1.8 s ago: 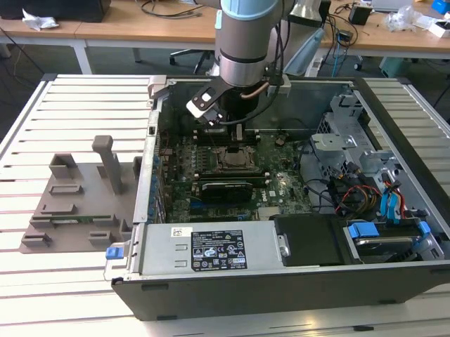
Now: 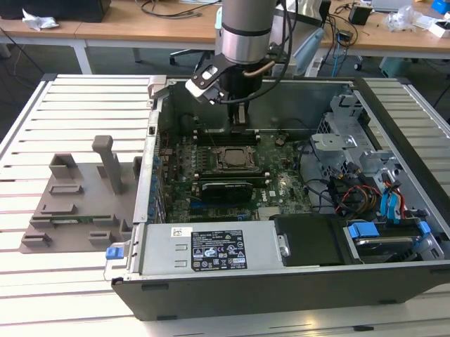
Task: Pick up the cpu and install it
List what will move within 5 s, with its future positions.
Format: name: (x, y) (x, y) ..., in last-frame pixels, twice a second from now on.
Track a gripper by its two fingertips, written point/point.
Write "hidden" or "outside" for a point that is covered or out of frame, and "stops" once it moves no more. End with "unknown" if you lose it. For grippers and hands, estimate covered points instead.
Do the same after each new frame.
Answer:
gripper: (234, 138)/(234, 138) (235, 133)/(235, 133) (235, 129)/(235, 129) (236, 123)/(236, 123) (236, 116)/(236, 116) stops

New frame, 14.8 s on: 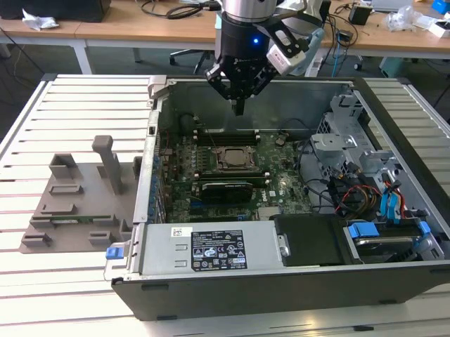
gripper: (238, 114)/(238, 114) (238, 114)/(238, 114) (238, 114)/(238, 114) (238, 115)/(238, 115) (238, 115)/(238, 115) (237, 115)/(237, 115) (235, 115)/(235, 115) (232, 115)/(232, 115) (230, 116)/(230, 116) (229, 116)/(229, 116) (226, 116)/(226, 116)

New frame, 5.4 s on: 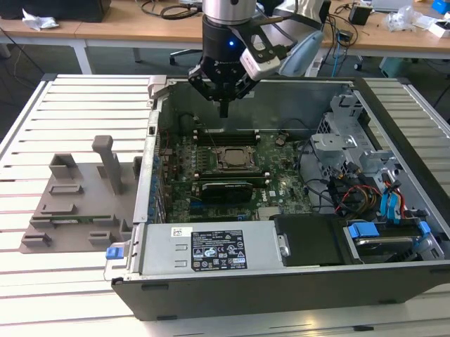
gripper: (222, 116)/(222, 116) (218, 118)/(217, 118) (210, 117)/(210, 117) (207, 118)/(206, 118) (203, 120)/(202, 120) (201, 123)/(200, 123) (200, 127)/(200, 127) (205, 128)/(204, 128) (209, 128)/(209, 128) (212, 128)/(212, 128) (215, 128)/(215, 128)

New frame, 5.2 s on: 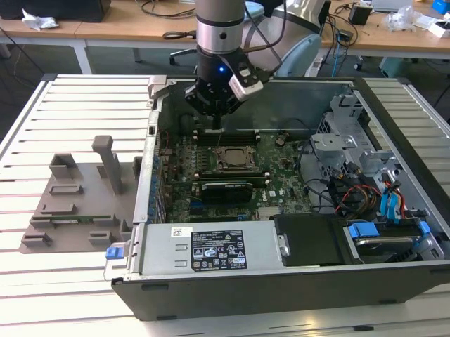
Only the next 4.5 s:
metal CPU socket lever: (220, 136) (225, 139) (231, 141) stops

